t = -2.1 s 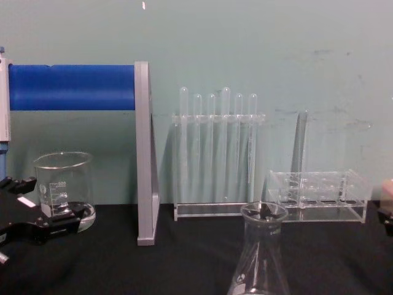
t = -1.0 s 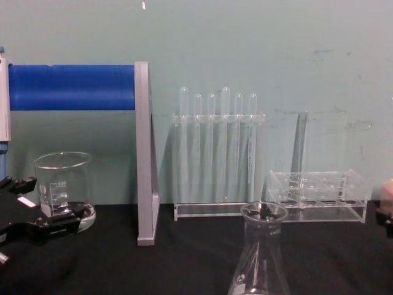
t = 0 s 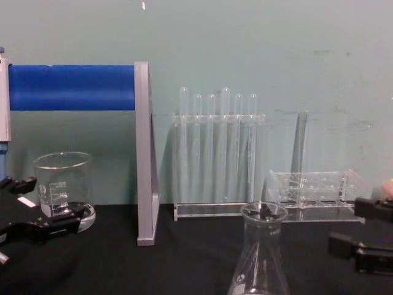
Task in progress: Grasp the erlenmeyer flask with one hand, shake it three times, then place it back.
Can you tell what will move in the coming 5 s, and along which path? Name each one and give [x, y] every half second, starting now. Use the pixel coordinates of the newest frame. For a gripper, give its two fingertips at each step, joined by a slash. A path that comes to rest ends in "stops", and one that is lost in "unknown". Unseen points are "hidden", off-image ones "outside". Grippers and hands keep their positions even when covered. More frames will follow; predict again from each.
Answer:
glass erlenmeyer flask: [260, 281] [260, 281] [260, 281] [260, 281] [260, 281] [260, 281] [260, 281] [261, 281] [263, 273] [289, 237] [340, 188]
robot's right gripper: [333, 239]/[359, 203] [294, 247]/[316, 212] [261, 246]/[283, 212] [242, 244]/[265, 211] [237, 246]/[260, 213] [237, 245]/[261, 213] [237, 243]/[260, 213] [242, 236]/[254, 219] [243, 234]/[254, 220] [271, 185]/[284, 177] [338, 132]/[356, 128]

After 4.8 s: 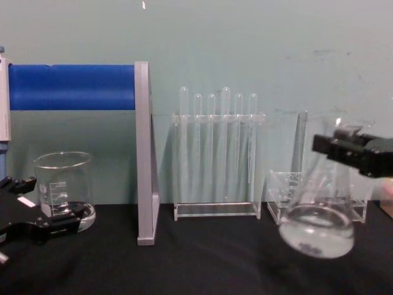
glass erlenmeyer flask: [324, 193] [363, 181] [309, 192] [239, 217] [259, 210] [351, 179] [369, 179] [341, 188] [263, 210] [289, 199] [372, 178]
robot's right gripper: [313, 142]/[330, 138] [357, 129]/[376, 125] [305, 137]/[322, 131] [218, 161]/[233, 150] [239, 150]/[255, 141] [355, 126]/[374, 121] outside [339, 132]/[358, 127] [250, 152]/[266, 143] [267, 144]/[284, 136] [379, 122]/outside

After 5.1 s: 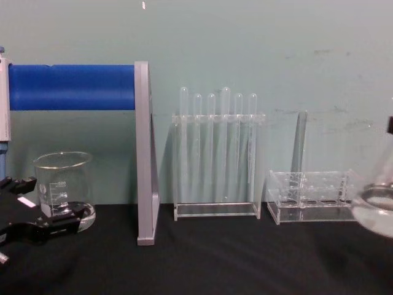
glass erlenmeyer flask: [391, 174] [377, 177] [301, 193] [273, 201] [306, 187] [390, 170] [364, 178] [326, 196] [288, 215] [276, 239] [268, 263]
robot's right gripper: outside [390, 123]/outside [289, 136]/[306, 130] [243, 148]/[260, 139] [298, 130]/[315, 124] outside [358, 124]/[377, 120] [279, 140]/[296, 133] [270, 157]/[285, 149] [264, 184]/[279, 175] [254, 213]/[267, 201]

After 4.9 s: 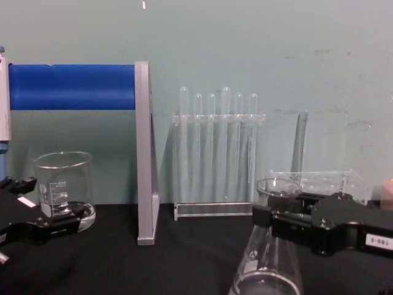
glass erlenmeyer flask: [269, 262] [265, 268] [263, 270] [261, 273] [261, 277] stops
robot's right gripper: [256, 209]/[269, 197] [249, 218]/[262, 206] [247, 219]/[260, 207] [244, 223]/[257, 210] [244, 228]/[257, 215] [243, 228]/[256, 215] [243, 228]/[256, 215] [240, 232]/[259, 213] [236, 238]/[265, 209] [236, 238]/[265, 208] [258, 251]/[286, 219]

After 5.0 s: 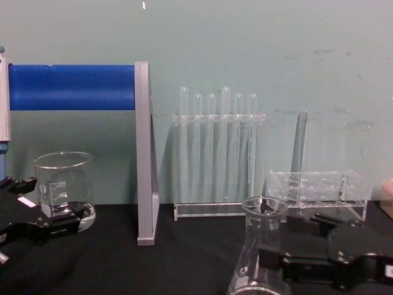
robot's right gripper: [258, 251]/[286, 219] [326, 222]/[355, 195] [361, 156]/outside [364, 203]/outside [364, 229]/outside stops

